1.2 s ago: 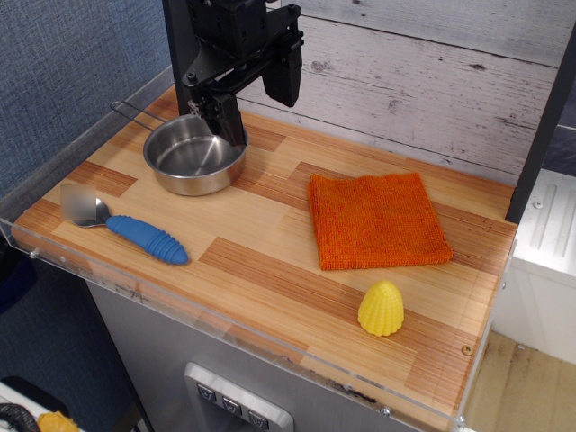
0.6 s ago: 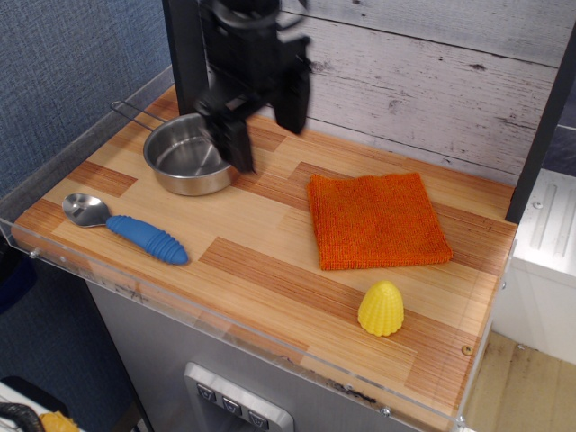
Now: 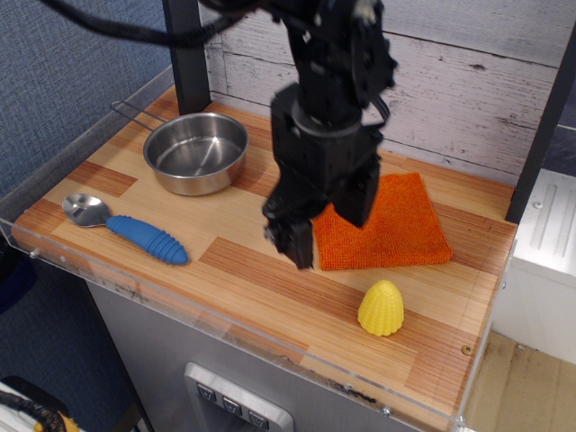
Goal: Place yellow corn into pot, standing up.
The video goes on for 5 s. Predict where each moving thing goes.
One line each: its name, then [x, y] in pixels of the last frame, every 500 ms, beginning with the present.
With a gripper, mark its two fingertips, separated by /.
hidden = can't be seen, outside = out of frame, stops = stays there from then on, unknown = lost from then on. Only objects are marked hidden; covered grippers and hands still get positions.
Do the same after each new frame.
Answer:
yellow toy corn: [381, 309] [382, 317] [383, 325] [385, 326] [395, 331] [398, 326] [371, 279] [327, 208] [271, 145] [216, 116] [205, 121]
black robot gripper: [305, 266]/[356, 225] [327, 322]/[381, 279] [348, 349]/[401, 306] [365, 354]/[417, 312] [374, 356]/[419, 320] [375, 347]/[412, 316] [348, 302]/[385, 269] [304, 235]/[338, 201] [250, 174]/[279, 143] [199, 144]/[222, 121] [189, 149]/[209, 128]

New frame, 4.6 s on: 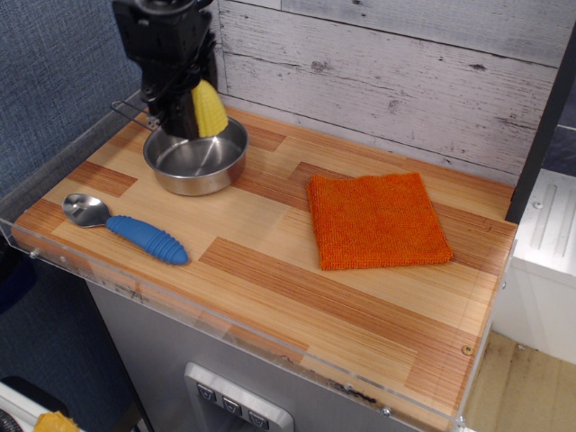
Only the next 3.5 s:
yellow toy corn: [205, 110] [205, 124] [205, 138] [205, 153] [205, 157] stops
black robot gripper: [189, 139]/[211, 117] [189, 152]/[209, 130] [190, 164]/[208, 144] [190, 177]/[206, 157] [189, 181]/[207, 160] [186, 171]/[207, 140] [195, 126]/[219, 86] [206, 84]/[230, 39]

